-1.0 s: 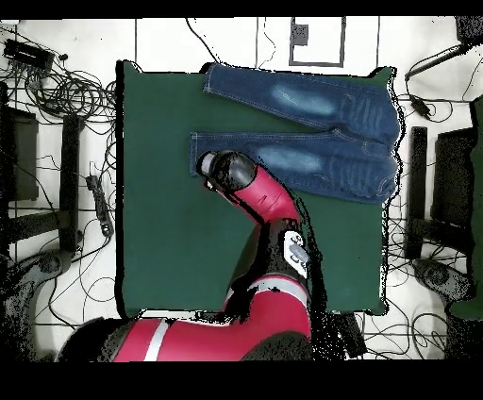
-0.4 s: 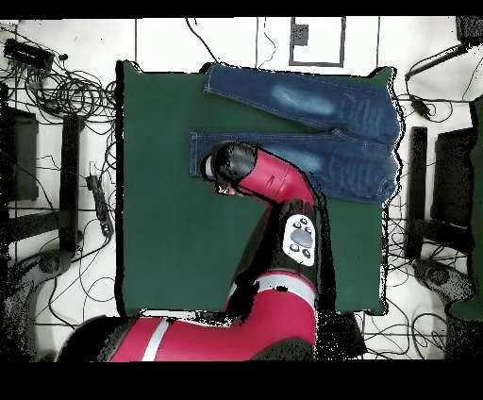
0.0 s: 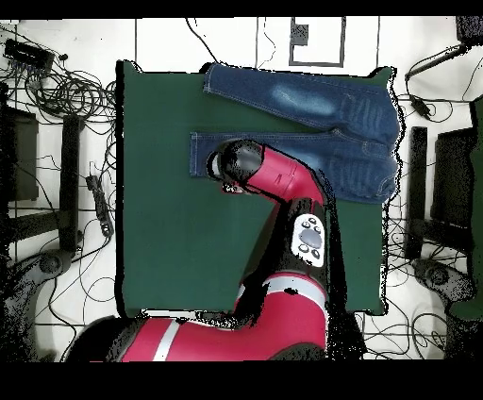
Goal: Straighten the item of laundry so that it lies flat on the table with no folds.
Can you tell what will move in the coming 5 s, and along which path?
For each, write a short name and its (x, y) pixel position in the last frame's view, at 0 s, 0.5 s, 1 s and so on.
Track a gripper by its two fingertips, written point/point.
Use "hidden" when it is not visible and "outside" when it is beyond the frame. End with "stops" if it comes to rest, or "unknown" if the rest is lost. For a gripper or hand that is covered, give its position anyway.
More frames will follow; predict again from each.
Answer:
gripper: (236, 180)/(236, 180) (251, 167)/(251, 167) (251, 148)/(251, 148) (244, 137)/(244, 137) (230, 146)/(230, 146) (205, 145)/(205, 145) (171, 141)/(171, 141) (172, 142)/(172, 142) (180, 134)/(180, 134) (190, 125)/(190, 125) (201, 131)/(201, 131)

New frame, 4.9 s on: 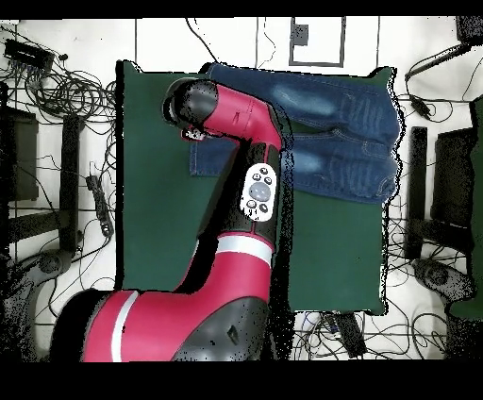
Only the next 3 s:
gripper: (199, 128)/(199, 128) (209, 140)/(209, 140) (212, 153)/(212, 153) (196, 160)/(196, 160) (197, 158)/(197, 158) (198, 153)/(195, 157) (199, 151)/(195, 157)

